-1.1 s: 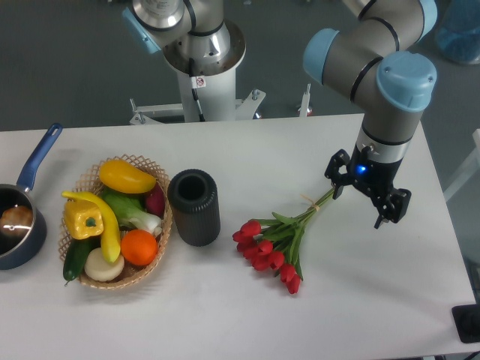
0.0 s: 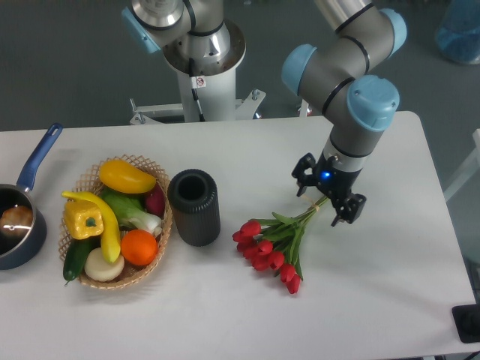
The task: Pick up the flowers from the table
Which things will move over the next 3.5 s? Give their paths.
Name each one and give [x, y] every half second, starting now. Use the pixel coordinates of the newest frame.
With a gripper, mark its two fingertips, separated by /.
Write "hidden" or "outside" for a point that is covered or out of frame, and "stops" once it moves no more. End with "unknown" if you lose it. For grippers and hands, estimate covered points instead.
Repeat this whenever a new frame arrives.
bunch of red tulips: [283, 240] [283, 240] [283, 240] [283, 240] [283, 244] [289, 249] [309, 256] [329, 261]
gripper: [334, 221]/[302, 194] [311, 223]/[281, 195] [312, 231]/[283, 205] [310, 237]/[281, 212] [301, 237]/[286, 225] [296, 234]/[292, 231] [322, 238]/[322, 238] [348, 242]/[348, 242]

